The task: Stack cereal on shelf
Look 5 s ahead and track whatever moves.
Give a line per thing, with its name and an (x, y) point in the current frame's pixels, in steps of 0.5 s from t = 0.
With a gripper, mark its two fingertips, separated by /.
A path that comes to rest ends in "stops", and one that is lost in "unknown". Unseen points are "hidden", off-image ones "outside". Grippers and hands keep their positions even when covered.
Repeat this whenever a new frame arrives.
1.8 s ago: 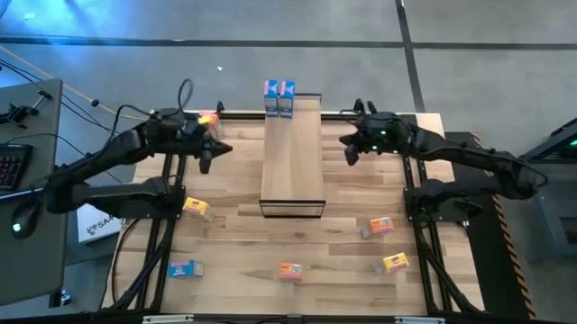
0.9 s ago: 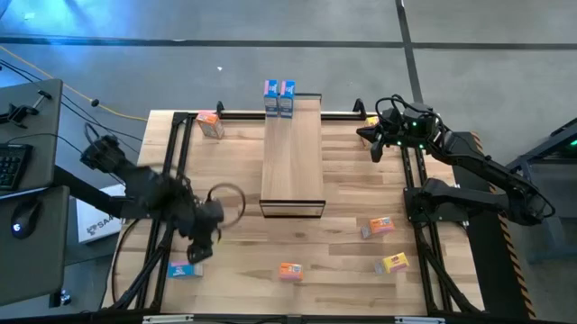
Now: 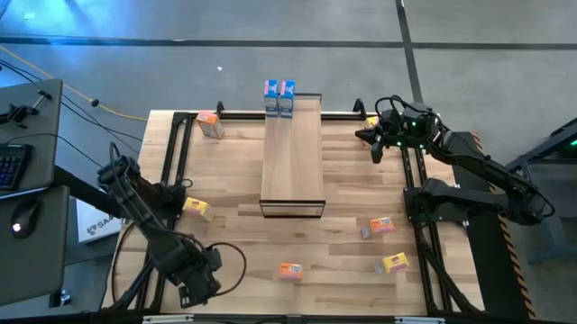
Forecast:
blue cereal box: hidden hidden hidden (184, 276) (184, 276) hidden hidden hidden hidden (191, 262) (215, 216)
robot's left gripper: (189, 265)/(192, 284) (188, 260)/(192, 279) (189, 267)/(192, 283) (193, 269)/(195, 280) (197, 271)/(199, 282) (191, 276)/(193, 286) (188, 267)/(192, 290) (183, 264)/(186, 288) (183, 269)/(186, 288) (183, 273)/(185, 285) (190, 249)/(197, 256)

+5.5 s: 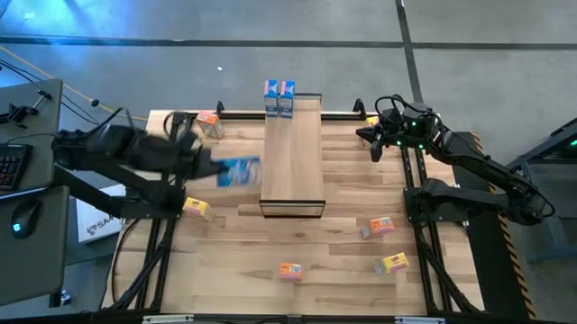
blue cereal box: (238, 171) (270, 144) (287, 138) (296, 136) (294, 131) (296, 127) stops
robot's left gripper: (225, 168)/(231, 166) (262, 141)/(271, 139) (284, 137)/(293, 134) (285, 134)/(295, 131) (282, 129)/(295, 124) (280, 118)/(291, 119) (287, 140)/(296, 147) (285, 150)/(286, 150) (253, 138)/(253, 138) (243, 139)/(243, 139) (274, 127)/(274, 127)
robot's right gripper: (356, 132)/(356, 132) (356, 130)/(356, 130) (356, 131)/(356, 131) (356, 131)/(356, 131) (355, 132)/(355, 132) (354, 134)/(354, 134) (347, 140)/(347, 140) (324, 148)/(324, 148) (291, 142)/(291, 142) (284, 138)/(284, 138) (321, 124)/(321, 124)

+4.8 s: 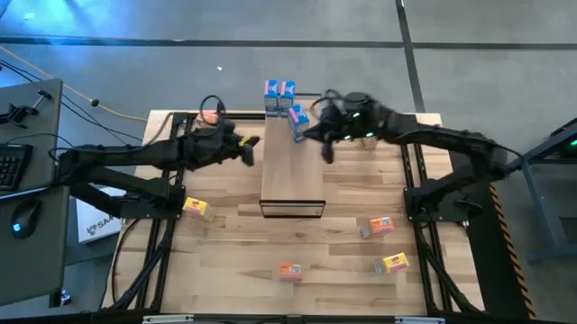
blue cereal box: (298, 123) (298, 123) (298, 123) (298, 123) (299, 121) (300, 117) (300, 116) (301, 113) (302, 110) (303, 107) (303, 105)
robot's left gripper: (261, 137)/(261, 137) (287, 123)/(287, 123) (288, 117)/(288, 117) (293, 114)/(293, 114) (287, 109)/(287, 109) (277, 111)/(277, 111) (278, 117)/(278, 117) (279, 118)/(279, 118) (279, 119)/(279, 119) stops
robot's right gripper: (304, 135)/(304, 135) (324, 125)/(324, 125) (319, 131)/(319, 131) (302, 141)/(302, 141) (299, 134)/(299, 134) (299, 127)/(299, 127) (293, 128)/(293, 128) (293, 125)/(293, 125) (296, 119)/(296, 119) (308, 127)/(308, 127) (305, 120)/(305, 120)

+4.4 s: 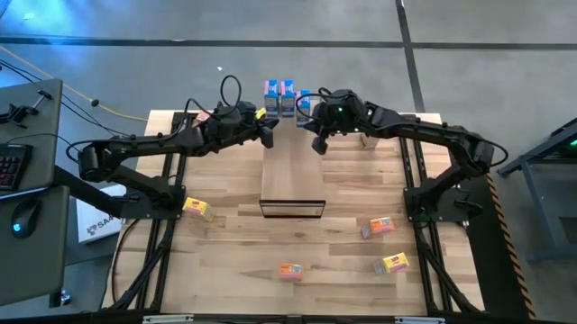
yellow cereal box: (371, 132) (371, 132) (371, 132) (371, 132) (371, 132) (371, 132) (371, 132) (371, 132) (371, 132) (368, 132) (349, 130)
robot's left gripper: (279, 120)/(279, 120) (279, 122)/(279, 122) (278, 123)/(278, 123) (278, 123)/(278, 123) (275, 123)/(275, 123) (271, 120)/(271, 120) (263, 115)/(263, 115) (258, 119)/(258, 119) (260, 121)/(260, 121) (258, 124)/(258, 124) (247, 118)/(247, 118)
robot's right gripper: (305, 127)/(305, 127) (306, 120)/(306, 120) (304, 118)/(304, 118) (306, 114)/(306, 114) (317, 105)/(317, 105) (309, 107)/(309, 107) (309, 108)/(309, 108) (359, 128)/(367, 123) (368, 128)/(383, 125) (367, 131)/(379, 129) (368, 131)/(376, 130)

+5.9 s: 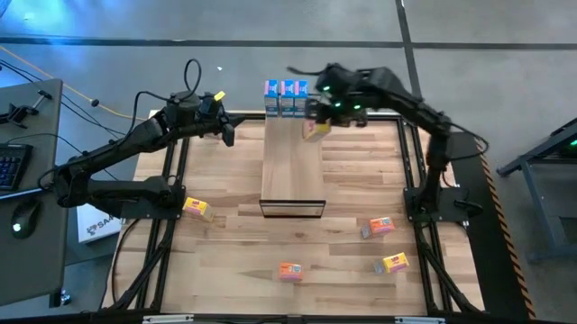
yellow cereal box: (316, 128) (308, 127) (306, 129) hidden hidden hidden hidden hidden hidden (299, 123) (299, 122)
robot's right gripper: (317, 122)/(327, 124) (307, 122)/(317, 124) (303, 121)/(316, 123) (296, 112)/(310, 113) (306, 140)/(307, 138) (300, 147)/(301, 147) (295, 137)/(295, 137) (301, 141)/(301, 141) (314, 121)/(314, 121) (308, 117)/(308, 117) (328, 126)/(328, 126)

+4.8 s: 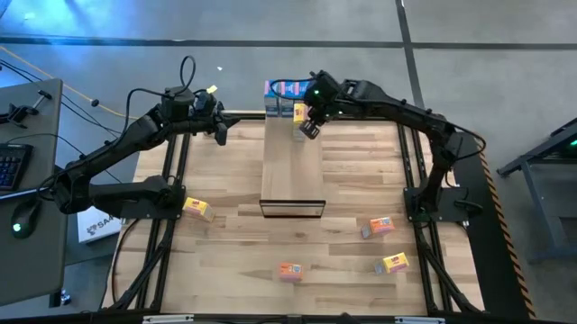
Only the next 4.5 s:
yellow cereal box: (392, 264) (392, 264) (392, 264) (392, 264) (392, 264) hidden hidden hidden hidden (364, 263)
robot's left gripper: (239, 119)/(239, 119) (240, 119)/(240, 119) (240, 124)/(240, 124) (241, 127)/(241, 127) (239, 128)/(239, 128) (240, 130)/(241, 132) stops
robot's right gripper: (310, 116)/(310, 116) (345, 169)/(345, 169) (374, 248)/(376, 248) (392, 259)/(403, 256) (409, 262)/(409, 259) (401, 272)/(397, 253) (402, 272)/(397, 252) (400, 273)/(396, 256) (393, 278)/(392, 266) (352, 254)/(355, 244)

